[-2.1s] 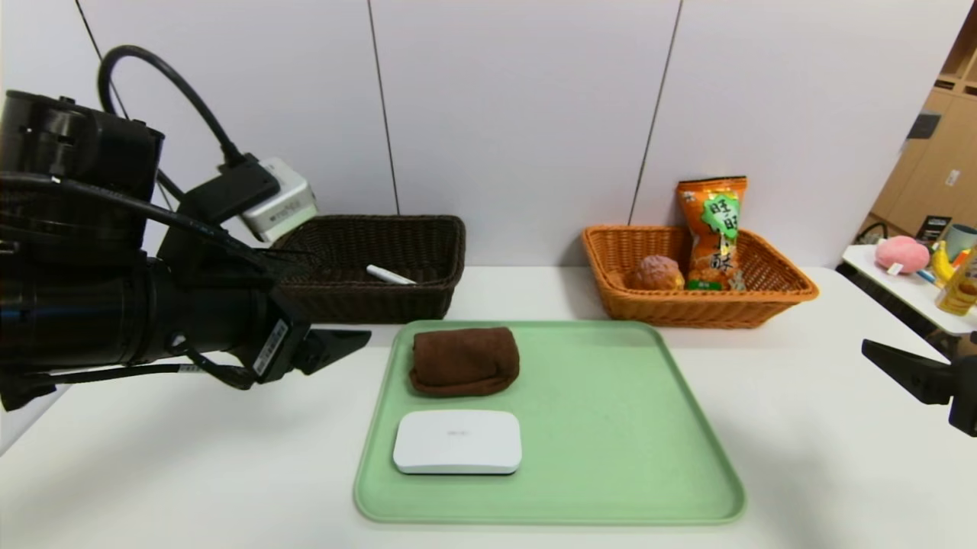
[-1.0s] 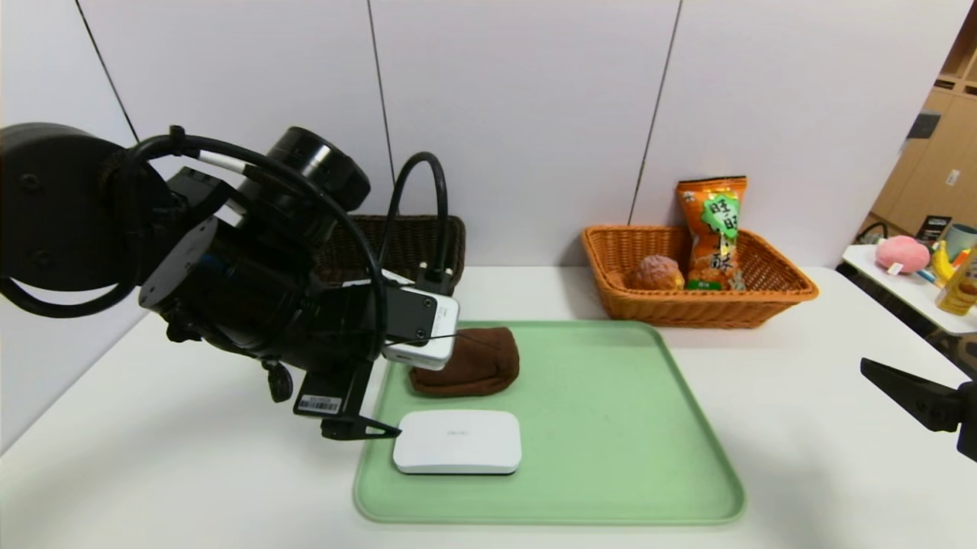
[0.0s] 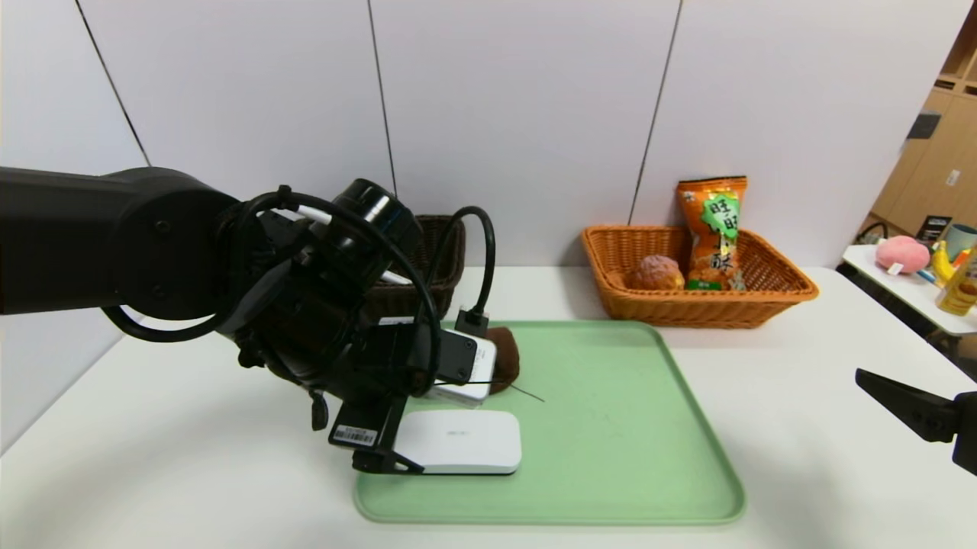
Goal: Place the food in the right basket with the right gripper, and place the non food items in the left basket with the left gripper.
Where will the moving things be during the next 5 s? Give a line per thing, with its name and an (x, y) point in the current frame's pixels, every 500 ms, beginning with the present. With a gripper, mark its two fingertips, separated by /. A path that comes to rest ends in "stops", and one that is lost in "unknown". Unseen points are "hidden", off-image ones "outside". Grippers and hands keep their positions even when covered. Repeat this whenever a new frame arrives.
white flat rectangular device: (458, 442) (458, 442) (458, 442) (458, 442) (458, 442) (458, 442) (458, 443) (460, 445) (483, 375) (503, 301) (452, 216)
robot's left gripper: (448, 366)/(421, 468) (458, 364)/(437, 459) (478, 384)/(459, 479) (468, 404)/(449, 503) (471, 403)/(458, 499) (471, 409)/(461, 505) (470, 411)/(461, 505) (466, 427)/(460, 481) (467, 416)/(463, 469) (499, 288)/(518, 331) (457, 195)/(502, 205)
robot's right gripper: (875, 382)/(975, 370) (878, 383)/(975, 369) (881, 384)/outside (887, 384)/outside (891, 383)/outside (895, 384)/outside (893, 385)/outside (891, 386)/outside (889, 391)/outside (880, 416)/(975, 398) (877, 424)/(972, 403)

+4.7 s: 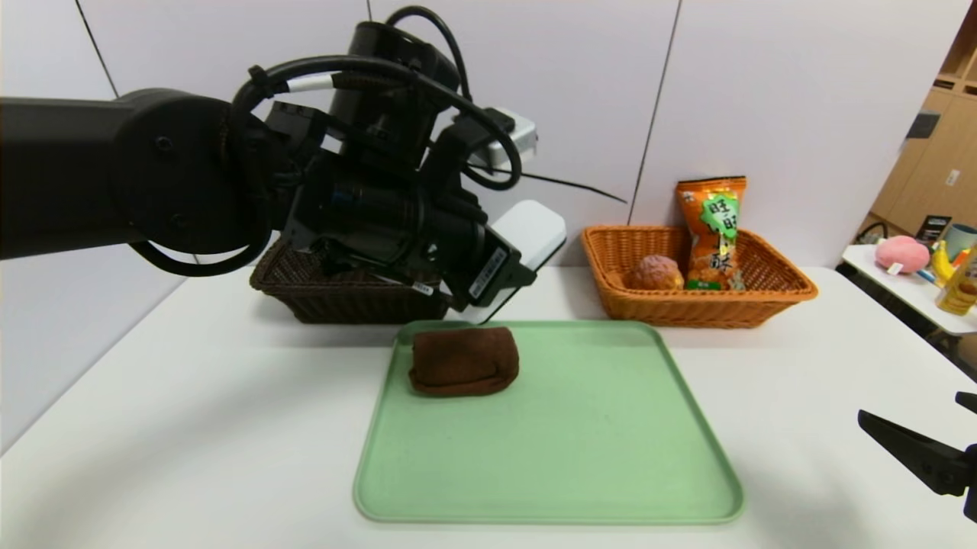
white flat rectangular device: (505, 261) (407, 182) (322, 166) (322, 195) (325, 215) (328, 234) (332, 252) (333, 258) (333, 258) hidden (333, 258)
robot's left gripper: (495, 248)/(529, 280) (396, 179)/(441, 178) (307, 164)/(352, 160) (300, 185)/(340, 181) (328, 230)/(362, 228) (317, 238)/(351, 236) (307, 237)/(347, 234) (299, 225)/(352, 221) (331, 174)/(387, 197) (413, 226)/(430, 304) (439, 248)/(448, 329)
robot's right gripper: (878, 425)/(972, 405) (877, 423)/(972, 402) (879, 420)/(974, 399) (879, 422)/(975, 401) (876, 433)/(971, 412) (875, 434)/(969, 413) (874, 437)/(968, 415) (874, 438)/(968, 416) (874, 443)/(968, 420) (880, 458)/(974, 432) (883, 461)/(975, 433)

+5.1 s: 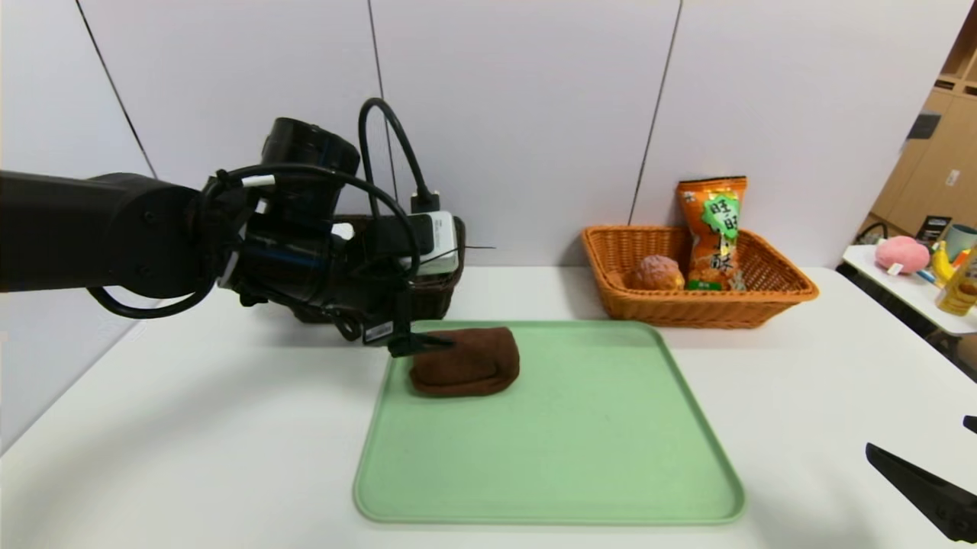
folded brown towel: (464, 361) (464, 361) (464, 361) (464, 361) (464, 361) (464, 361) (464, 361) (465, 361) (465, 360) (470, 330) (466, 245)
robot's left gripper: (446, 258)/(453, 339) (480, 297)/(483, 378) (482, 314)/(484, 392) (476, 322)/(479, 396) (475, 328)/(478, 400) (470, 328)/(474, 398) (469, 328)/(473, 397) (469, 338)/(472, 388) (470, 355)/(471, 370) (475, 325)/(479, 339) (467, 244)/(476, 254)
robot's right gripper: (884, 460)/(975, 431) (886, 473)/(975, 443) (883, 474)/(971, 442) (884, 476)/(972, 443) stops

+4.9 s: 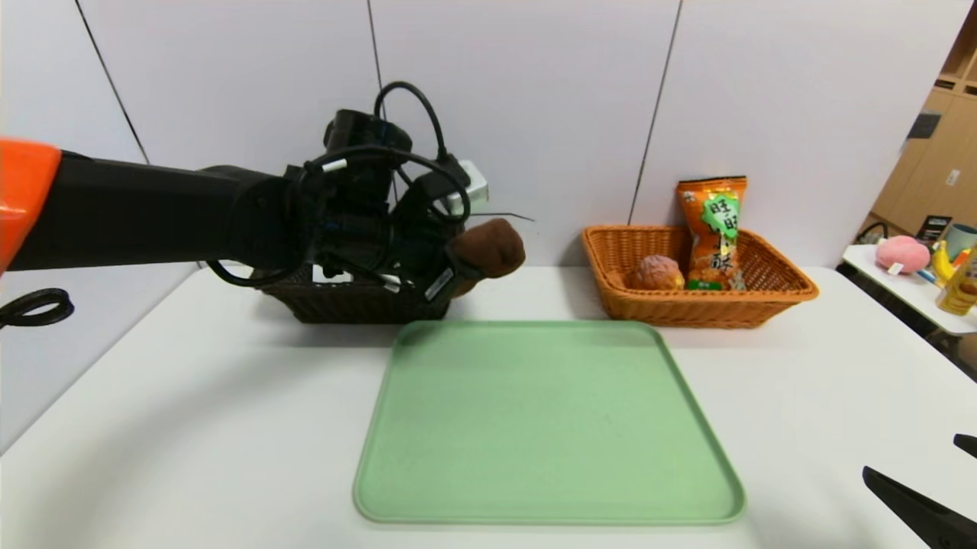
folded brown towel: (472, 258) (427, 159) (391, 163) (388, 186) (403, 210) (408, 217) (408, 213) (410, 211) (409, 208) (408, 203) (408, 200)
robot's left gripper: (469, 254)/(477, 265) (425, 155)/(440, 156) (374, 160)/(389, 159) (387, 192)/(401, 192) (402, 215)/(415, 215) (406, 223)/(419, 223) (406, 217)/(419, 218) (408, 209)/(421, 209) (410, 213)/(422, 213) (409, 204)/(422, 204) (409, 201)/(422, 202)
robot's right gripper: (882, 483)/(968, 449) (895, 480)/outside (908, 447)/outside (907, 452)/outside stops

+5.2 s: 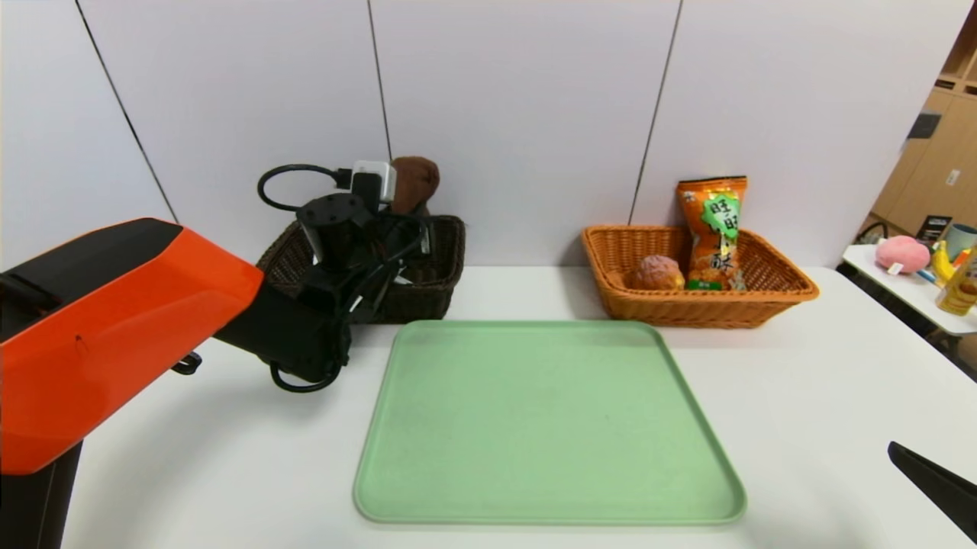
folded brown towel: (408, 200) (402, 177) (407, 182) (415, 188) (414, 200) (409, 205) (404, 207) (398, 215) (391, 246) (383, 264) (383, 264)
robot's left gripper: (408, 202)/(421, 203) (404, 175)/(417, 175) (406, 183)/(420, 185) (416, 187)/(430, 189) (417, 211)/(430, 214) (401, 197)/(415, 198) (400, 199)/(413, 200) (385, 203)/(426, 205) (374, 205)/(430, 207) (365, 207)/(427, 209) (288, 196)/(360, 191)
robot's right gripper: (907, 459)/outside (908, 459)/outside (907, 460)/outside (902, 466)/outside (849, 402)/(909, 303) (816, 421)/(874, 333) (815, 427)/(873, 341) (820, 428)/(879, 341) (830, 422)/(893, 338) (842, 420)/(906, 338) (888, 378)/(968, 329)

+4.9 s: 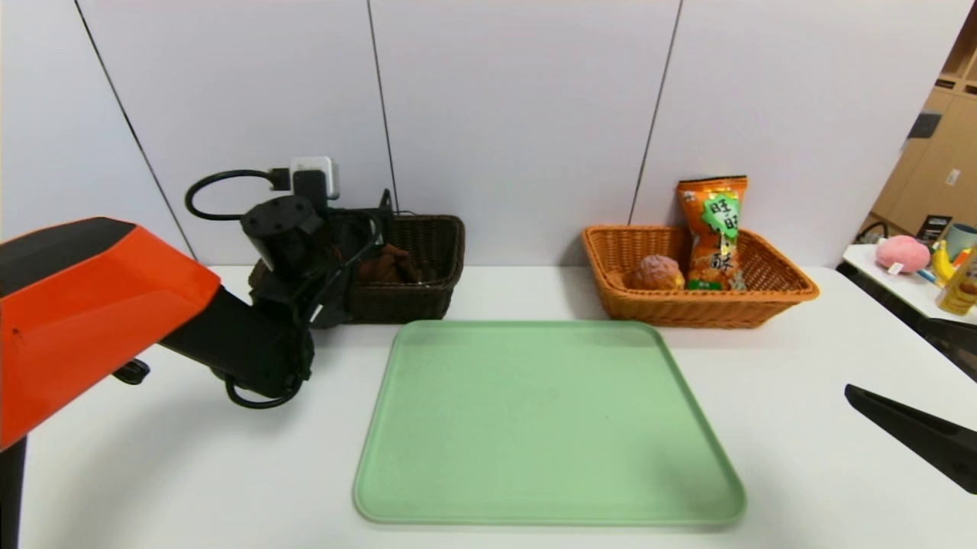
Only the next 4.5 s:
robot's left gripper: (318, 195)/(385, 193) (170, 217)/(264, 205) outside/(125, 238) outside outside outside outside outside outside outside
robot's right gripper: (865, 395)/(939, 332) (958, 367)/outside outside outside outside outside outside outside outside outside

